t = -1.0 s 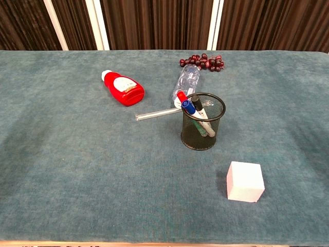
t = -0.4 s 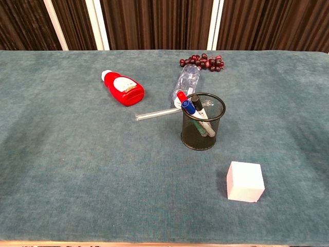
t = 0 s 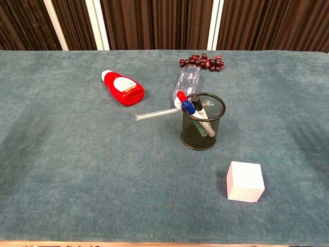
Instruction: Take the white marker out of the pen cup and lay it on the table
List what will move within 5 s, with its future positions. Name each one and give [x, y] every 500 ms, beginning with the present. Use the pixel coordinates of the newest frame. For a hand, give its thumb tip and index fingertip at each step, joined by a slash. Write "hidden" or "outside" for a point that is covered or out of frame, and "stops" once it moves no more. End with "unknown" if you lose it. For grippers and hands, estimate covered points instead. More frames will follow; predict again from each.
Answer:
robot hand with orange thumb: outside outside [314, 87]/[297, 43] [265, 91]/[256, 68] [240, 102]/[233, 82] [221, 104]/[214, 87] [209, 104]/[204, 90] [204, 105]/[201, 93] [201, 105]/[198, 96] [199, 105]/[196, 96] [196, 104]/[194, 98]

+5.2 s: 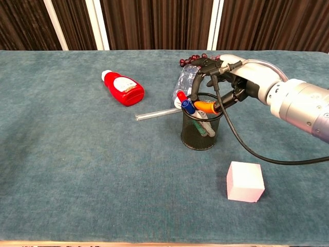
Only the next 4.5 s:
white marker with black cap: [203, 116] [204, 114] [209, 94] [234, 62] [252, 69] [252, 95] [239, 124] [229, 141] [227, 144] [227, 144]
robot hand with orange thumb: [195, 104]/[193, 98] [196, 100]/[195, 95] [207, 75]/[209, 69] [241, 37]/[243, 30] [261, 47]/[263, 40] [259, 82]/[257, 71] [257, 95]/[251, 61] [284, 84]/[276, 29] outside outside

